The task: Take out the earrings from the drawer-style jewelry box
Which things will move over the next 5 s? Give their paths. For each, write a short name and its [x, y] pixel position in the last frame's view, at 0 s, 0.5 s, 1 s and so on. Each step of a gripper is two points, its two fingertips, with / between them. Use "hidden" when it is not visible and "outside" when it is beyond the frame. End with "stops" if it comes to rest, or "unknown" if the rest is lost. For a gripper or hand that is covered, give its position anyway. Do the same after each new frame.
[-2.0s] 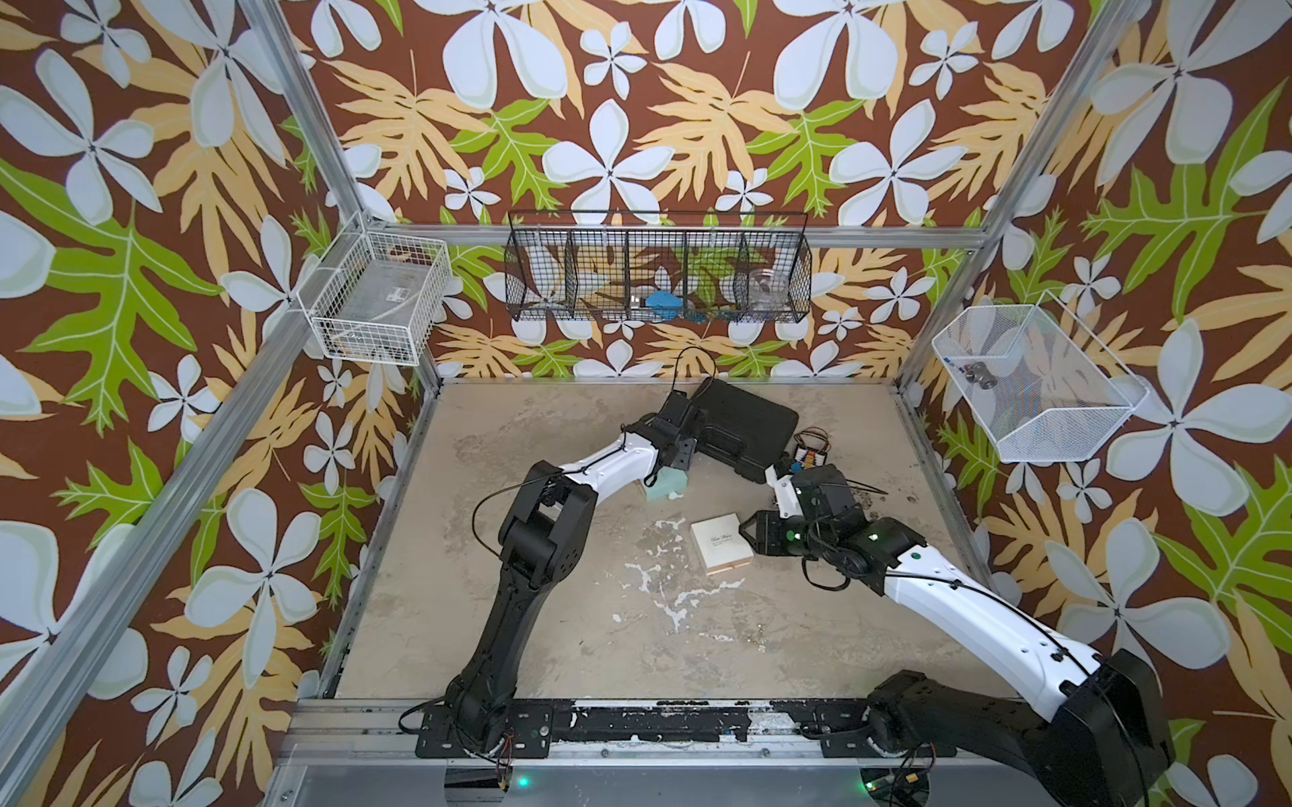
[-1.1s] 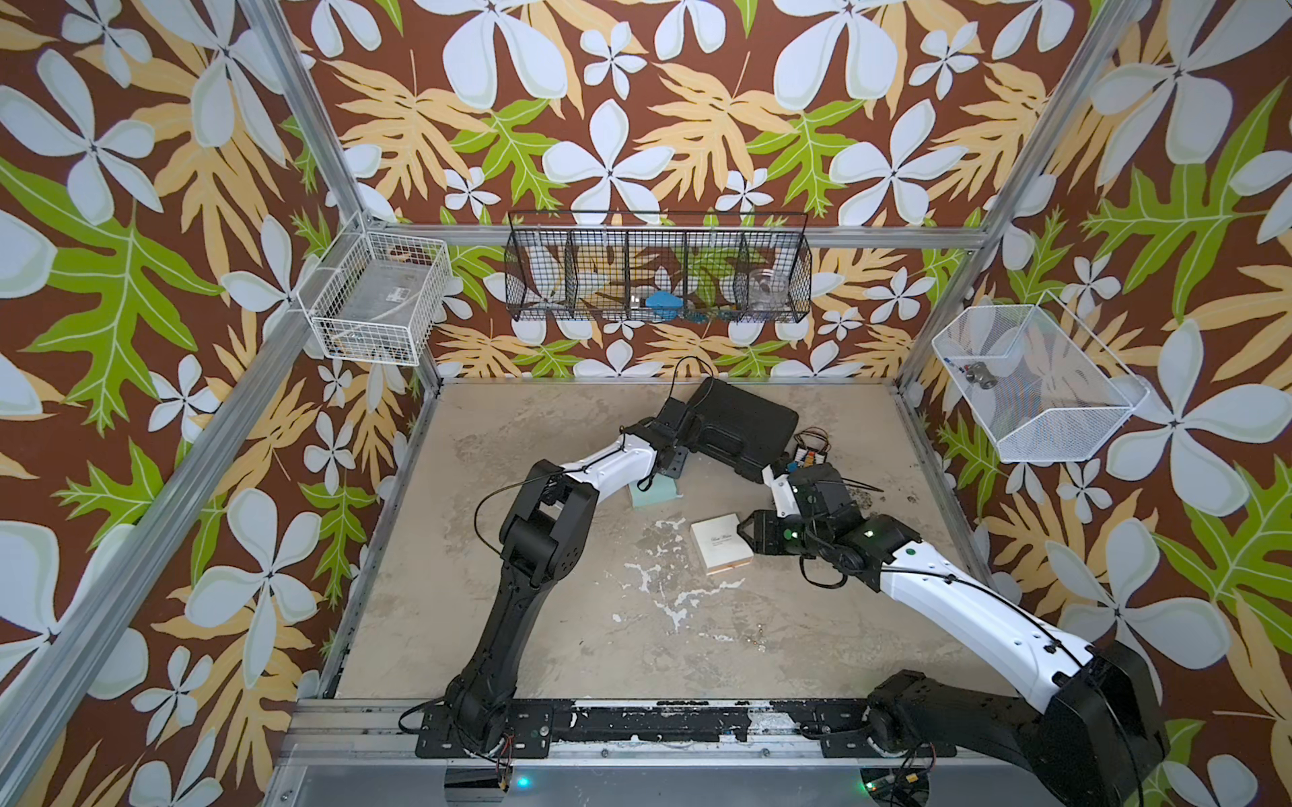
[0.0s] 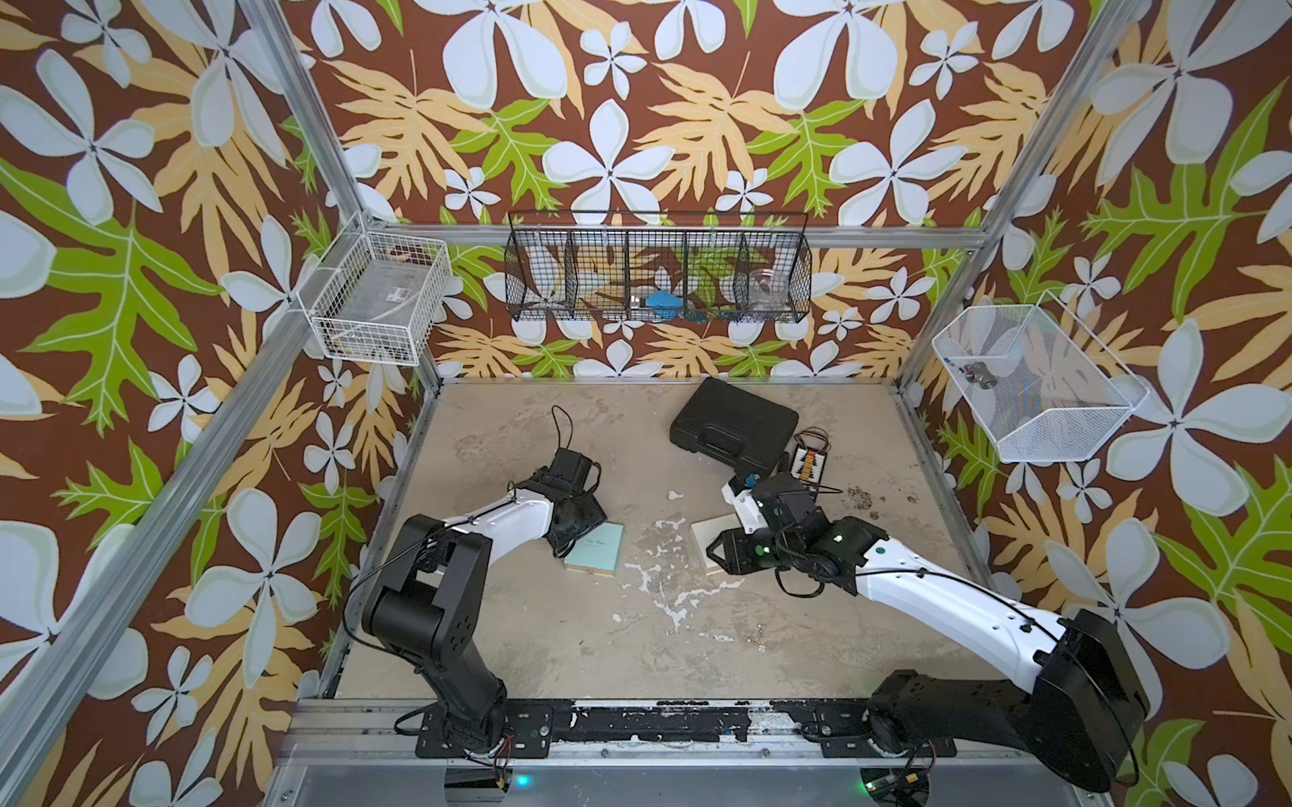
mint green drawer-style jewelry box: [594, 547] [608, 553] [632, 561] [657, 569] [662, 571] stops
robot's left gripper: [571, 537]/[598, 518] [583, 556]/[600, 529] [605, 567]/[620, 540] [630, 574]/[641, 547] [627, 579]/[643, 549] [632, 584]/[652, 569] stops
robot's right gripper: [707, 552]/[725, 549] [687, 582]/[706, 573] [687, 593]/[705, 583] [693, 602]/[710, 594] [692, 622]/[707, 614] [678, 617]/[691, 610] [669, 612]/[682, 607] [670, 601]/[679, 598] stops

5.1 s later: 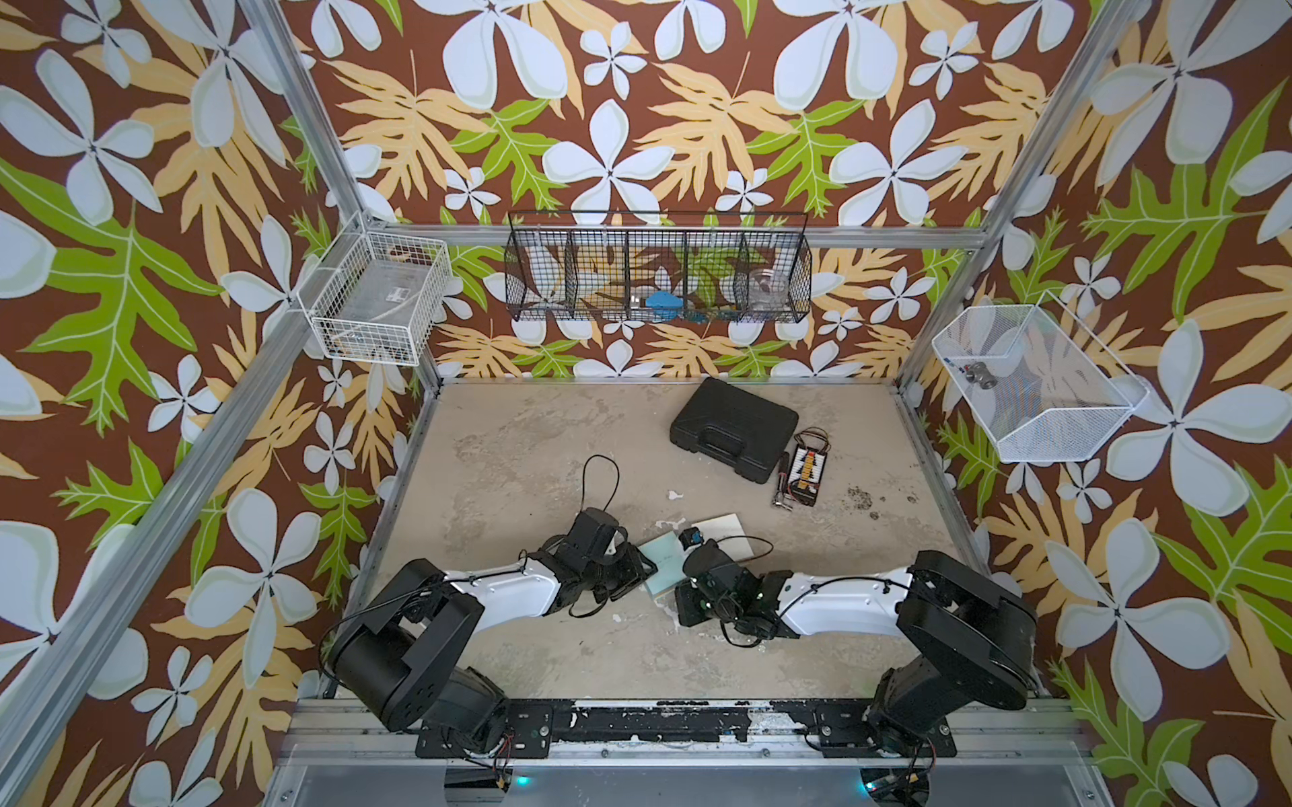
robot's right gripper: [677, 595]/[677, 595] [681, 600]/[681, 600] [684, 619]/[685, 618] [690, 631]/[690, 631] [677, 621]/[686, 618] [680, 617]/[689, 614] [678, 614]/[687, 610] [685, 610]/[686, 610] [689, 616]/[690, 616] [682, 620]/[691, 617] [680, 612]/[685, 610]

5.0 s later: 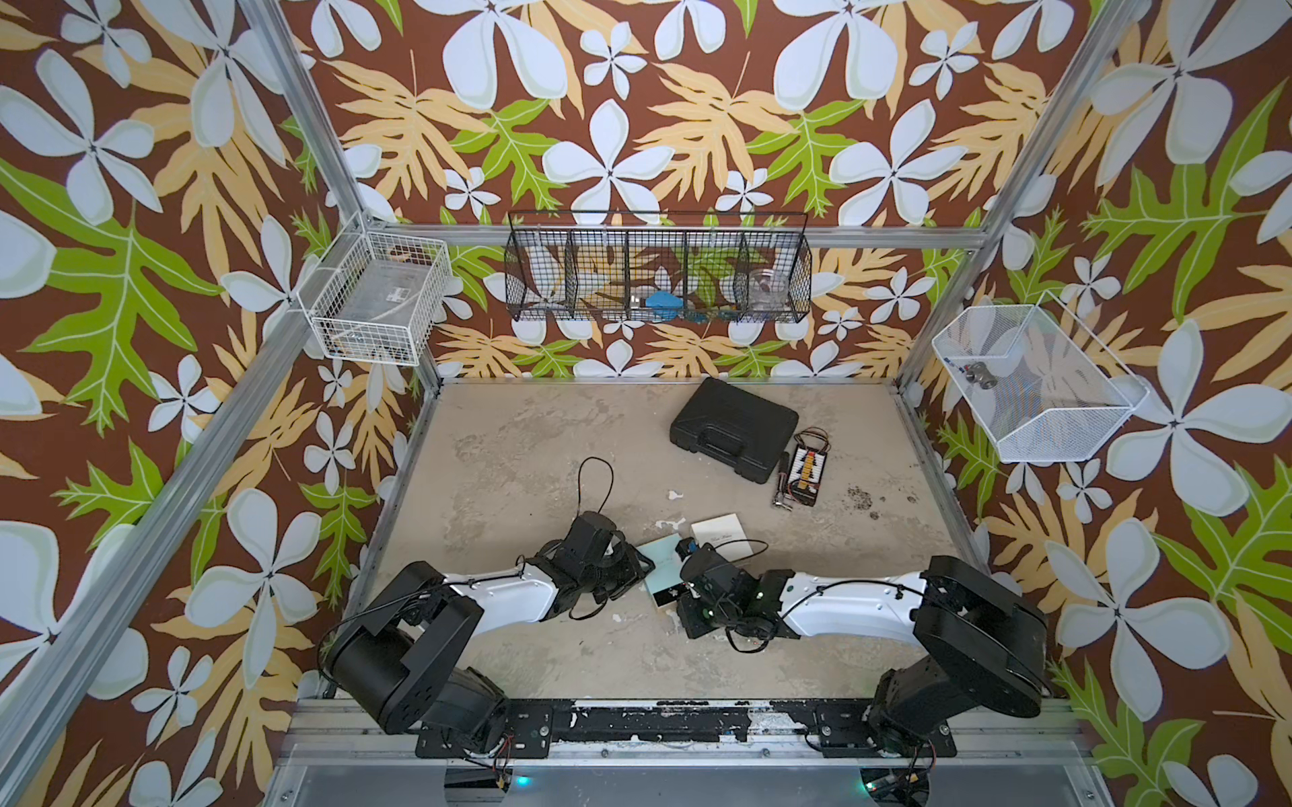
robot's right gripper: [680, 612]/[685, 610] [683, 608]/[684, 608] [685, 612]/[686, 612] [690, 629]/[690, 629] [693, 635]/[693, 635] [710, 626]/[719, 623] [683, 603]/[693, 598] [679, 609]/[690, 601] [678, 612]/[689, 604] stops

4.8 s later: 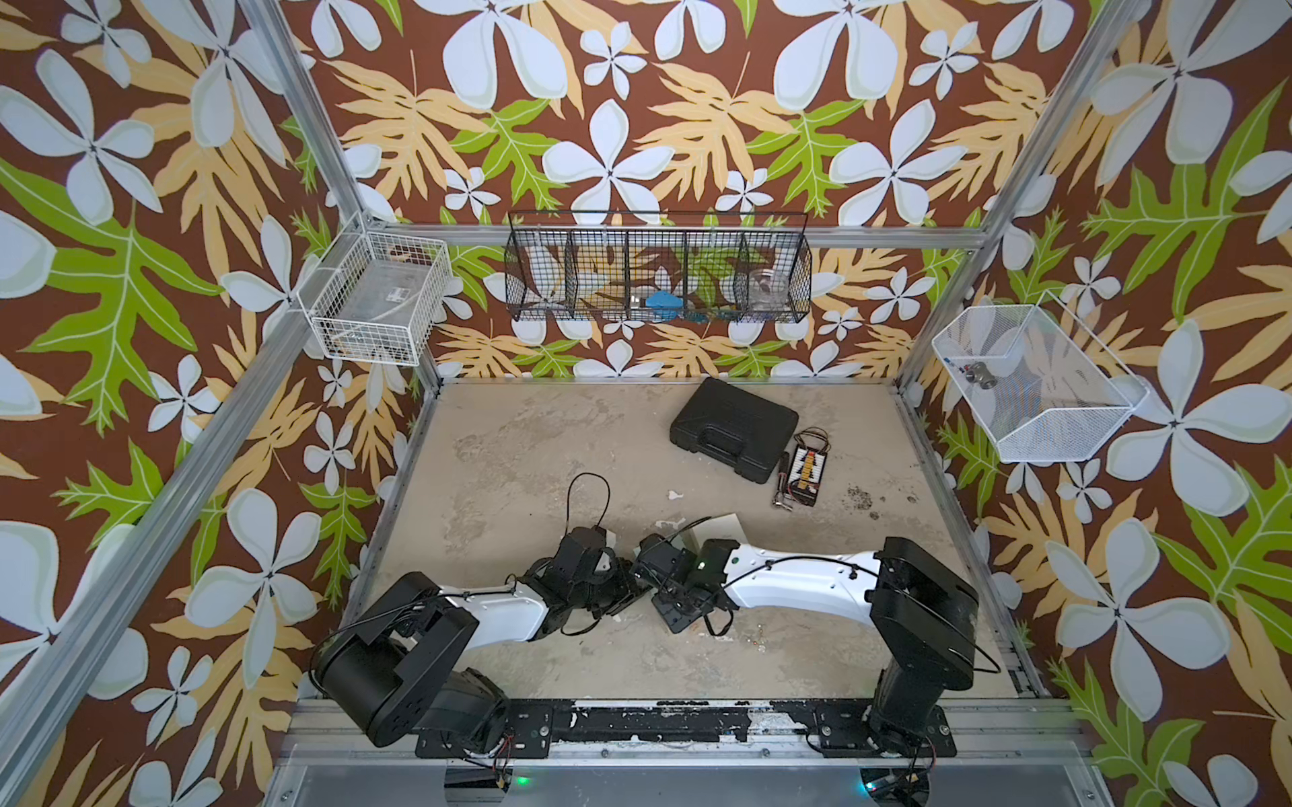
robot's right gripper: [677, 606]/[680, 603] [677, 601]/[679, 600] [691, 625]/[693, 624] [690, 666]/[692, 664] [675, 668]/[680, 664] [669, 648]/[679, 639] [688, 604]/[698, 596] stops

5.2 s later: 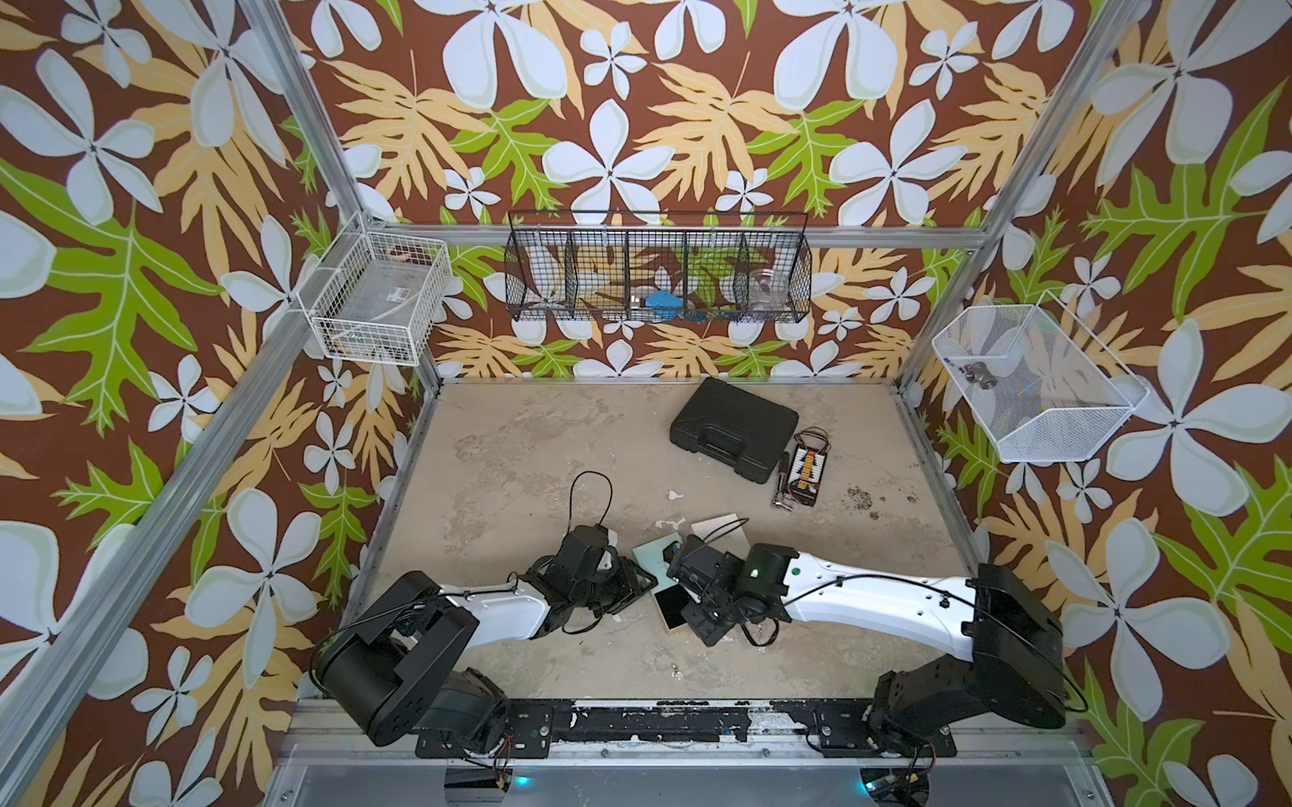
robot's left gripper: [645, 591]/[656, 582] [645, 591]/[656, 582] [645, 591]/[657, 582] [644, 592]/[657, 582] [644, 549]/[660, 538] [640, 516]/[652, 511] [652, 534]/[662, 531] [657, 538]/[667, 536] [658, 539]/[668, 537] [647, 525]/[667, 522] [612, 548]/[638, 539]
robot's right gripper: [700, 618]/[702, 616] [699, 664]/[701, 663] [684, 666]/[686, 664] [678, 669]/[687, 660] [700, 651]/[710, 644] [695, 641]/[705, 636] [686, 632]/[695, 627] [680, 616]/[689, 612] [668, 601]/[677, 597] [668, 593]/[679, 588] [714, 570]/[731, 564]

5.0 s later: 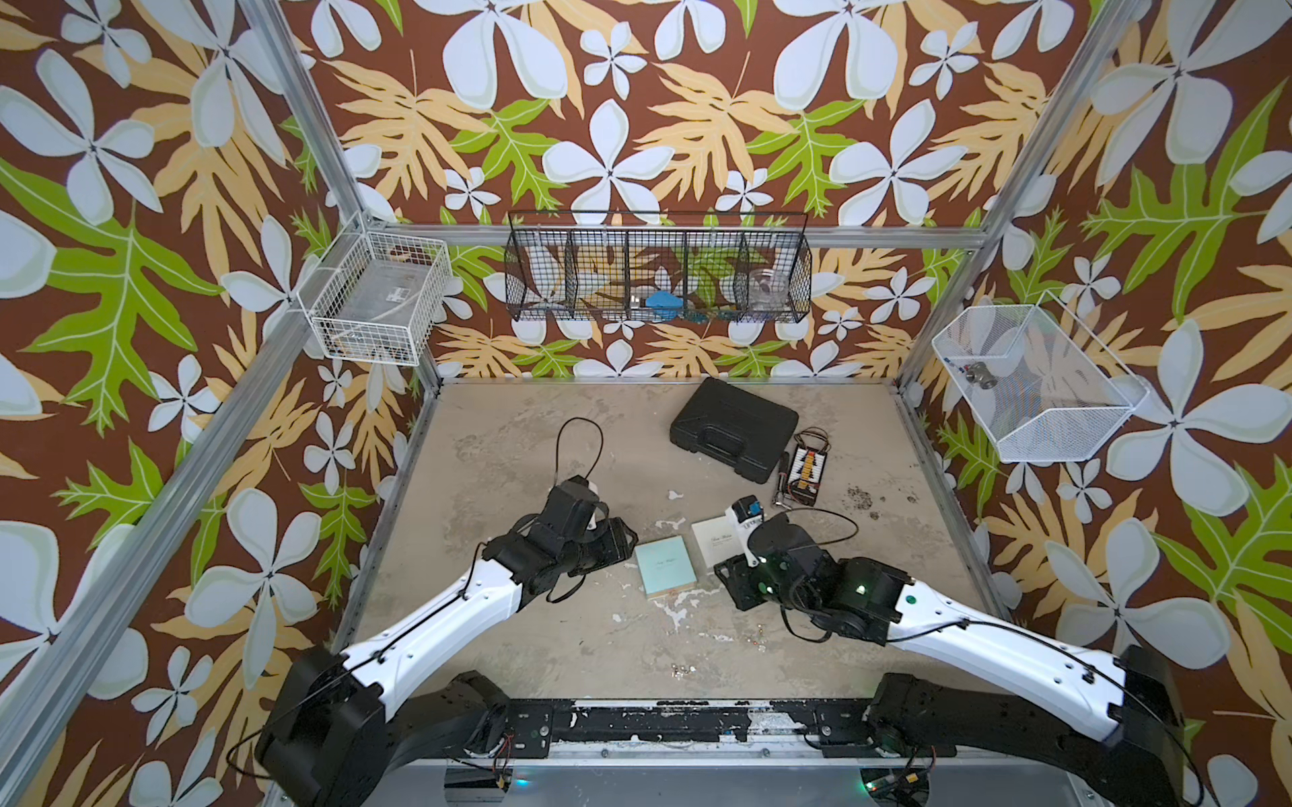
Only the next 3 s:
robot's left gripper: [612, 548]/[638, 539] [606, 605]/[632, 594] [573, 546]/[616, 527] [481, 526]/[533, 511] [469, 503]/[520, 489] stops
robot's right gripper: [714, 570]/[730, 564] [741, 590]/[779, 579] [757, 539]/[811, 532] [850, 495]/[907, 510] [835, 509]/[890, 515] [831, 491]/[884, 497] [834, 487]/[887, 495]

